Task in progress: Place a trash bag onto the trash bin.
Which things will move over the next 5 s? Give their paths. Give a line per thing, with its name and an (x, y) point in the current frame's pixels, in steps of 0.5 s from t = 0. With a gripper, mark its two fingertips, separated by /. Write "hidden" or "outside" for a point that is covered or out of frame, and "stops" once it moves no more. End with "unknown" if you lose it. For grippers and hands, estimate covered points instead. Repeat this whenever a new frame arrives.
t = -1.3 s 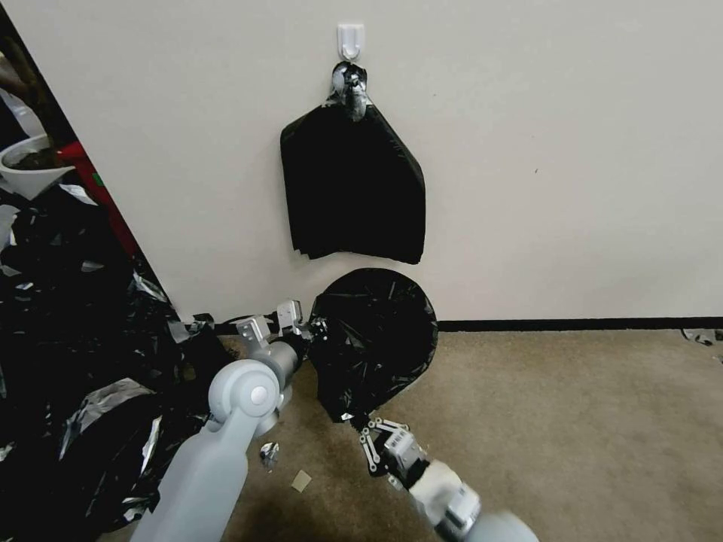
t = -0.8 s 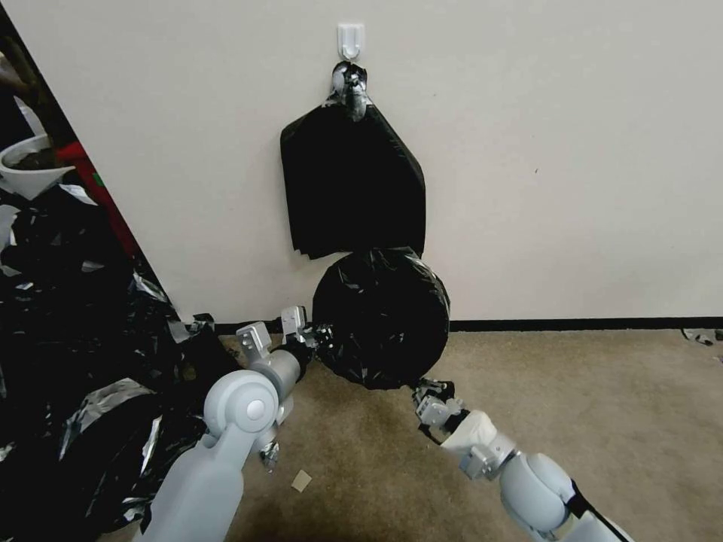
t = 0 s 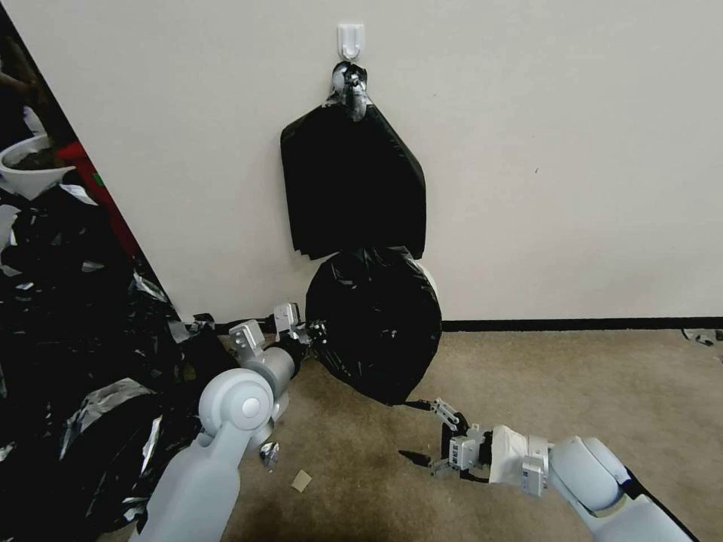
black trash bag: (374, 323) (373, 327) (383, 339) (392, 346) (400, 351) (406, 365) (408, 361) (402, 369) (397, 376) (389, 380) (383, 368)
white trash bin: (374, 320) (373, 323) (383, 338) (392, 344) (401, 347) (406, 359) (408, 356) (402, 363) (397, 370) (388, 379) (383, 377)
robot's left gripper: (330, 316)/(330, 316) (328, 319)/(328, 319) (337, 332)/(337, 332) (339, 331)/(339, 331) (347, 332)/(347, 332) (352, 336)/(352, 336) (354, 335)/(354, 335) (355, 339)/(355, 339) (347, 347)/(348, 347) (334, 388)/(334, 388) (329, 392)/(343, 386)
robot's right gripper: (405, 405)/(402, 455) (398, 416)/(400, 488) (360, 320)/(337, 321) (412, 330)/(411, 330) (404, 341)/(404, 340) (429, 334)/(428, 334) (411, 340)/(411, 340) (420, 344)/(420, 344) (388, 357)/(374, 361) (427, 278)/(377, 299) (432, 292)/(376, 314)

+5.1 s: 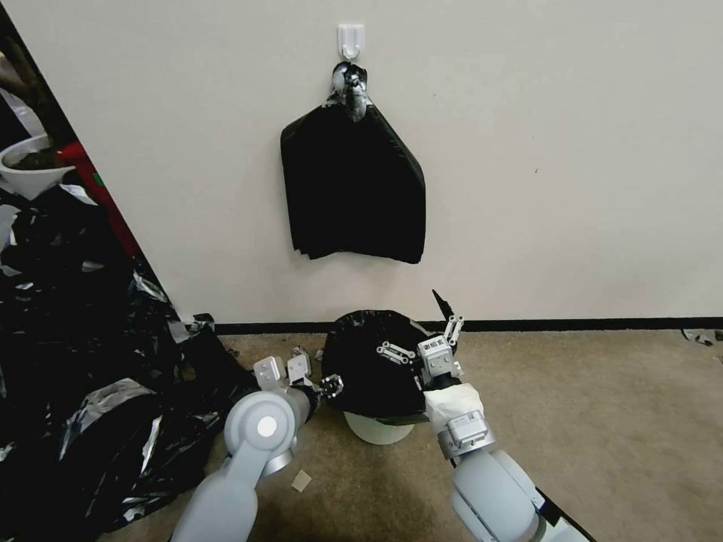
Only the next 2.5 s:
robot's left gripper: (323, 388)/(342, 380) (275, 353)/(318, 340) (209, 276)/(260, 276) stops
robot's right gripper: (434, 294)/(379, 314) (484, 292)/(429, 291) (546, 293)/(486, 290) stops

